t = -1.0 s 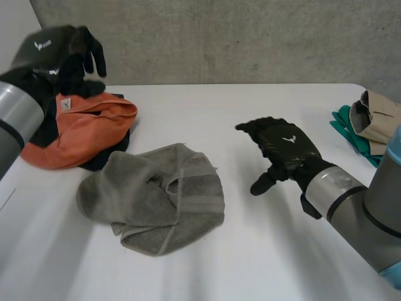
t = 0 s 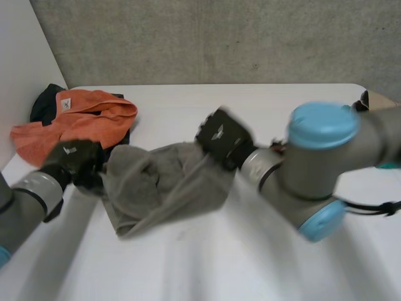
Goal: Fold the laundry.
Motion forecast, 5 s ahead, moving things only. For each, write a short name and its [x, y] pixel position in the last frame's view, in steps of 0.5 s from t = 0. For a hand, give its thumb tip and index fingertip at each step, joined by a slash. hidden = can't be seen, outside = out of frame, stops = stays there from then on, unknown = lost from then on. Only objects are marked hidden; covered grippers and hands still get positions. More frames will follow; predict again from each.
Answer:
grey towel: [163, 185] [213, 182] [182, 25] [207, 158] [210, 160] [218, 159] [222, 159] [236, 150] [227, 125] [214, 81] [214, 129]
left robot hand: [100, 191]/[104, 179] [86, 141]/[83, 127] outside [125, 154]/[127, 141] [118, 187]/[125, 172] [137, 183]/[147, 157] [148, 166]/[156, 148] [106, 136]/[112, 125] [85, 91]/[92, 81] [97, 79]/[103, 69] [114, 135]/[120, 125]
right robot hand: [210, 157]/[199, 144] [346, 118]/[334, 107] outside [310, 145]/[305, 133] [321, 165]/[313, 156] [327, 168]/[318, 158] [329, 169]/[320, 159] [371, 131]/[362, 121] [376, 86]/[368, 75] [348, 74]/[340, 61] [328, 136]/[319, 126]

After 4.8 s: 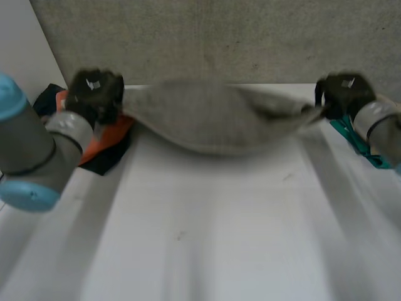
grey towel: [213, 115] [214, 149] [219, 169] [220, 113] [218, 63] [226, 153] [238, 188] [236, 176] [236, 174] [235, 174] [232, 172]
left robot hand: [113, 120]/[120, 111] [116, 157]/[120, 147] [107, 138]/[113, 128] [101, 127]/[109, 117] outside [122, 164]/[131, 154] [119, 174]/[128, 163] [136, 150]/[153, 110] [131, 181]/[145, 143] [126, 202]/[134, 177] [112, 183]/[117, 171]
right robot hand: [327, 115]/[318, 105] [328, 167]/[321, 157] [344, 142]/[336, 130] [353, 126]/[345, 114] outside [349, 152]/[341, 141] [371, 171]/[358, 157] [346, 155]/[336, 113] [348, 183]/[331, 136] [352, 206]/[331, 161] [352, 206]/[334, 164]

